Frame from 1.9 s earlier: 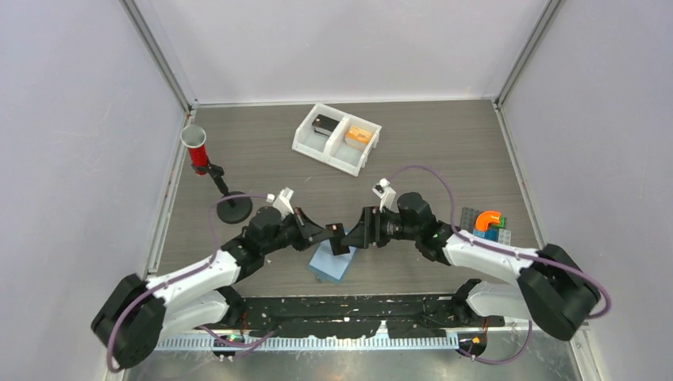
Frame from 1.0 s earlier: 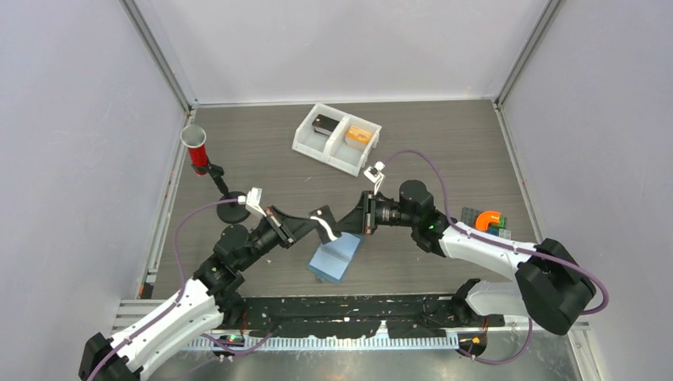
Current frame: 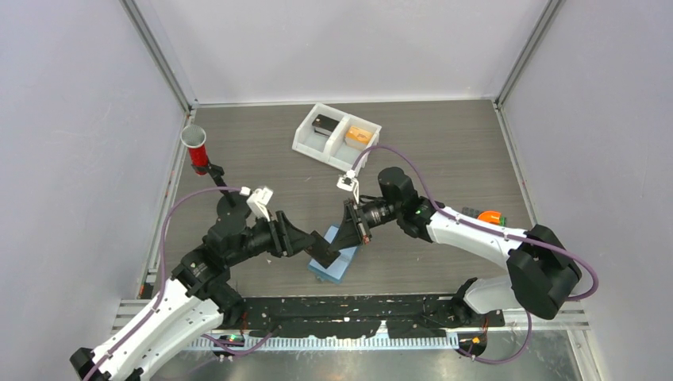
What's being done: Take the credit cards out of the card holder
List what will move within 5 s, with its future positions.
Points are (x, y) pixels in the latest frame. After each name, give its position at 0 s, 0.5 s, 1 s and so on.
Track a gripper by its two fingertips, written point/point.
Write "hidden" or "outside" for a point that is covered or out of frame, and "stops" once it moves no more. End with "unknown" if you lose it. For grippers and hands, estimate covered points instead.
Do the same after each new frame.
first black credit card: (323, 249) (328, 255) (326, 238) (323, 217) (324, 212) (322, 212) (317, 213) (318, 212) (328, 186) (334, 151) (330, 114)
robot's left gripper: (306, 236)/(316, 237) (321, 245)/(321, 246) (319, 227)/(320, 227) (308, 205)/(308, 205) (314, 205)/(315, 204) (309, 204)/(309, 204) (304, 206)/(304, 205) (306, 205)/(306, 205) (301, 213)/(306, 206) (283, 222)/(305, 215) (272, 226)/(301, 230)
robot's right gripper: (330, 249)/(330, 248) (336, 256)/(336, 254) (354, 227)/(362, 219) (348, 213)/(352, 214) (340, 208)/(340, 209) (340, 207)/(340, 209) (340, 210)/(341, 213) (336, 214)/(335, 216) (335, 213)/(335, 213) (344, 152)/(344, 152) (335, 117)/(336, 117)

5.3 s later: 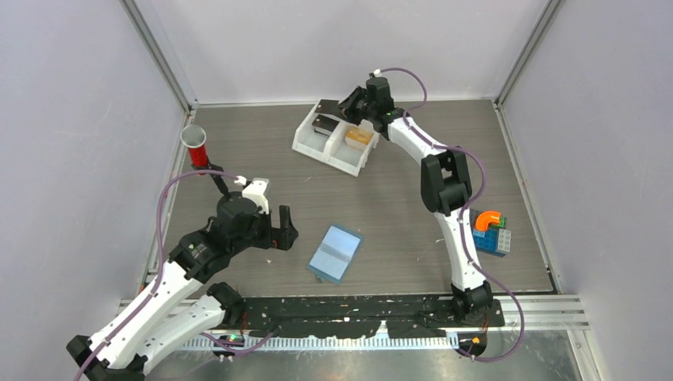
first black credit card: (331, 108) (327, 120) stops
robot's left gripper: (267, 227)/(297, 232) (265, 227)/(295, 232) (266, 228)/(296, 233) (269, 229)/(298, 233) (300, 245)/(320, 245) (309, 268)/(326, 263) (313, 278)/(326, 274) (314, 279)/(330, 272) (321, 281)/(332, 278) (320, 270)/(321, 269) (315, 273)/(316, 273)
robot's right gripper: (330, 112)/(330, 113) (329, 121)/(329, 122) (330, 117)/(334, 121) (346, 109)/(352, 114) (355, 153)/(365, 156) (343, 231)/(354, 229) (354, 247)/(364, 244) (350, 251)/(360, 247) (344, 256)/(354, 250) (338, 263)/(353, 253) (327, 266)/(341, 253)

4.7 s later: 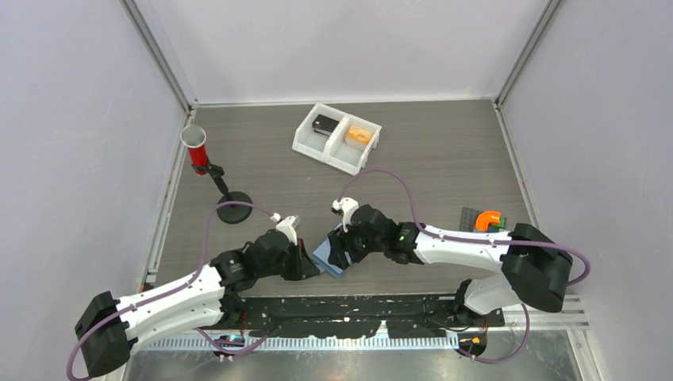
robot's left gripper: (317, 270)/(318, 270) (315, 272)/(316, 272) (314, 271)/(315, 271) (312, 273)/(313, 273) (312, 274)/(313, 274) (312, 274)/(312, 274) (302, 263)/(313, 262) (329, 255)/(334, 254) (325, 258)/(332, 257) (327, 251)/(336, 249) (326, 252)/(335, 249)
robot's right gripper: (329, 261)/(344, 249) (325, 268)/(339, 253) (329, 260)/(335, 254) (331, 259)/(341, 251) (338, 250)/(349, 242) (346, 249)/(357, 242) (353, 247)/(364, 241) (347, 234)/(355, 231) (340, 237)/(347, 235) (345, 245)/(351, 243) (345, 245)/(350, 244)

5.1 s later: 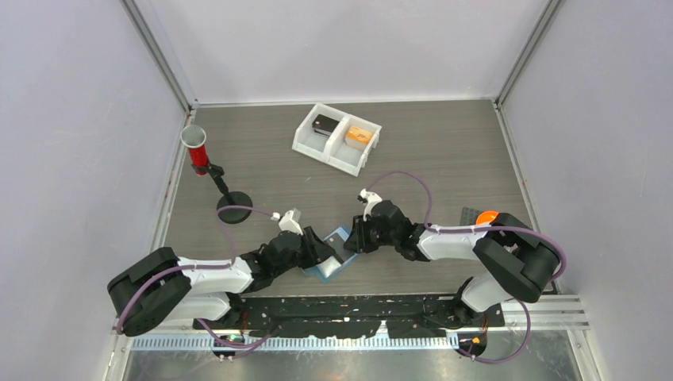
second black credit card: (338, 247) (338, 248) (338, 248) (339, 248) (330, 248) (324, 246) (332, 249) (338, 258) (342, 274) (343, 270) (339, 238)
robot's left gripper: (325, 251)/(333, 248) (325, 248)/(332, 245) (332, 245)/(333, 244) (332, 246)/(334, 245) (321, 245)/(321, 245) (313, 240)/(314, 240) (328, 246)/(328, 246) (321, 247)/(326, 247) (323, 258)/(330, 261) (330, 267)/(330, 267) (327, 246)/(328, 246)
robot's right gripper: (345, 246)/(350, 244) (345, 246)/(350, 245) (346, 247)/(351, 245) (347, 246)/(353, 245) (350, 246)/(356, 245) (341, 246)/(353, 239) (337, 255)/(344, 247) (343, 260)/(343, 260) (348, 275)/(348, 274) (348, 276)/(348, 275) (353, 272)/(358, 254)

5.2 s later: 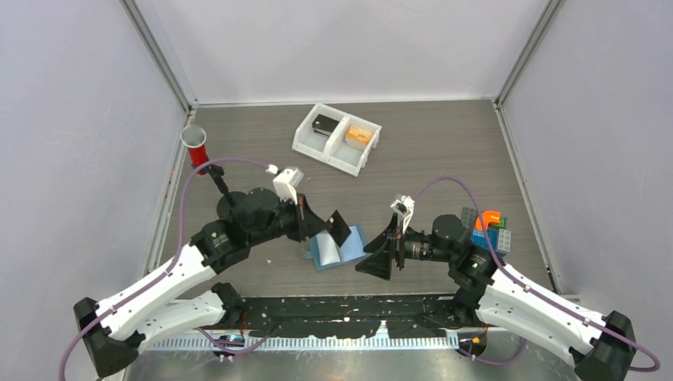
second black credit card: (338, 228) (337, 161) (336, 127) (326, 114) (326, 115) (328, 118) (326, 121) stops
robot's left gripper: (326, 223)/(326, 223) (332, 150)/(333, 150) (329, 123)/(330, 123) (320, 109)/(320, 109) (319, 110)/(319, 110) (321, 113)/(323, 112) (318, 118)/(324, 115) (312, 119)/(324, 115) (312, 207)/(326, 206) (300, 250)/(315, 248) (302, 254)/(315, 251)
robot's right gripper: (356, 266)/(363, 249) (366, 259)/(379, 245) (370, 254)/(388, 240) (366, 249)/(385, 237) (363, 247)/(383, 235) (361, 244)/(381, 233) (361, 240)/(383, 230) (365, 237)/(389, 228) (368, 252)/(392, 245) (357, 244)/(384, 237) (338, 244)/(366, 235)

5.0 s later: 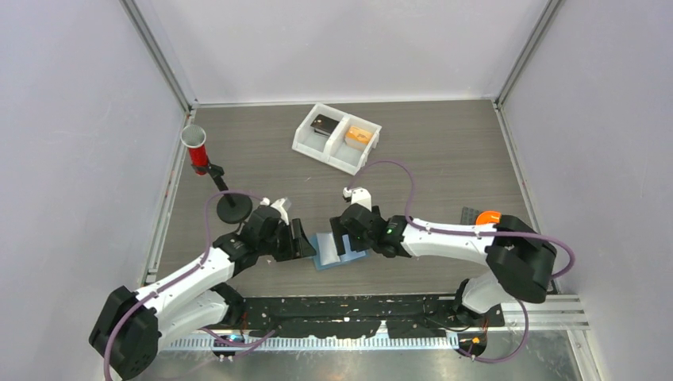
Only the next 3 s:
robot's left gripper: (302, 254)/(315, 251) (303, 253)/(315, 251) (300, 252)/(312, 250) (299, 251)/(312, 249) (290, 232)/(309, 236) (270, 229)/(289, 239) unknown
robot's right gripper: (338, 244)/(365, 235) (337, 246)/(358, 238) (341, 246)/(351, 242) (349, 246)/(372, 238) (374, 232)/(403, 223) (401, 229)/(426, 221) unknown

